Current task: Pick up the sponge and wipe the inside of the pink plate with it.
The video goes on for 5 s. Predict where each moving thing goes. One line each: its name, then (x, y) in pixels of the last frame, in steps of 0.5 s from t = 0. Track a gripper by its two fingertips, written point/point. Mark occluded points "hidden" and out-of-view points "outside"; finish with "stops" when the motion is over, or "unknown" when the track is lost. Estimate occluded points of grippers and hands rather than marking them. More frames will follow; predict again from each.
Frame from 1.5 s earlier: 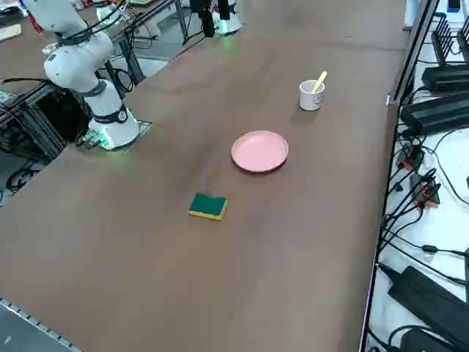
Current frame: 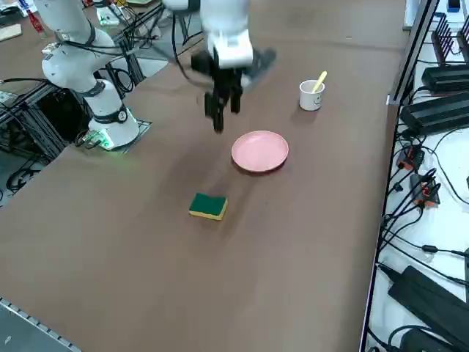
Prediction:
green and yellow sponge: (208, 207) (208, 207) (208, 207) (208, 207) (208, 207) (208, 207) (209, 207) (210, 208) (225, 188) (244, 161) (264, 134)
gripper: (218, 132)/(235, 114) (211, 183)/(224, 163) (202, 207)/(214, 185) (200, 213)/(211, 193) (203, 214)/(212, 195) (204, 215)/(213, 197) (205, 214)/(211, 200) (207, 213)/(211, 204) (212, 197)/(216, 188) (240, 159)/(244, 151) (260, 137)/(265, 132)

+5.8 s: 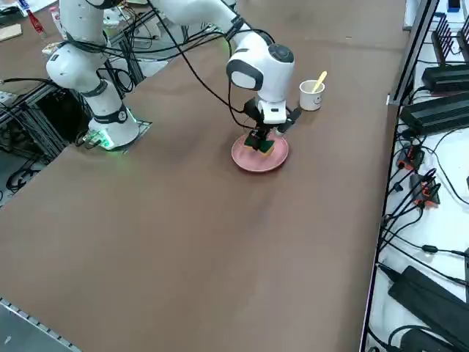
green and yellow sponge: (259, 146) (255, 147) (250, 151) (248, 156) (250, 159) (258, 157) (262, 152) (264, 145) (260, 147) (253, 152) (246, 157)
gripper: (257, 148)/(261, 143) (252, 150)/(257, 145) (246, 154)/(251, 149) (243, 161)/(247, 156) (247, 163)/(252, 158) (255, 164)/(259, 159) (263, 155)/(268, 151) (263, 148)/(268, 144) (253, 147)/(258, 144) (243, 157)/(247, 154) (242, 162)/(246, 159)

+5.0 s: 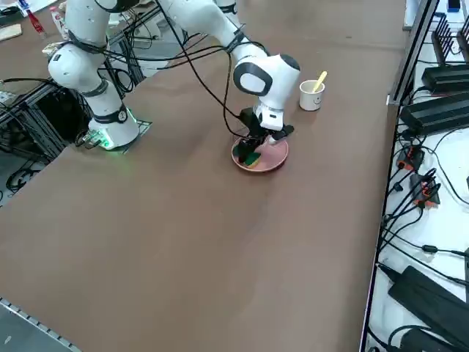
green and yellow sponge: (246, 157) (254, 158) (259, 152) (265, 146) (261, 145) (254, 147) (252, 149) (255, 153) (259, 156) (252, 153) (246, 150)
gripper: (242, 162)/(246, 159) (250, 162)/(254, 159) (260, 158)/(265, 154) (263, 151)/(269, 147) (255, 145)/(260, 142) (248, 148)/(253, 146) (243, 154)/(248, 152) (243, 162)/(248, 160) (254, 160)/(259, 158) (261, 151)/(266, 148) (242, 156)/(247, 152)

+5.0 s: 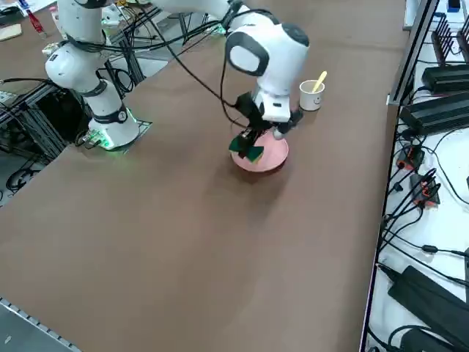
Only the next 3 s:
green and yellow sponge: (246, 150) (226, 178) (212, 201) (209, 207) stops
gripper: (242, 156)/(247, 152) (222, 182)/(226, 176) (210, 207)/(215, 199) (203, 216)/(212, 199) (209, 212)/(220, 191) (238, 161)/(249, 137) (255, 107)/(264, 84)

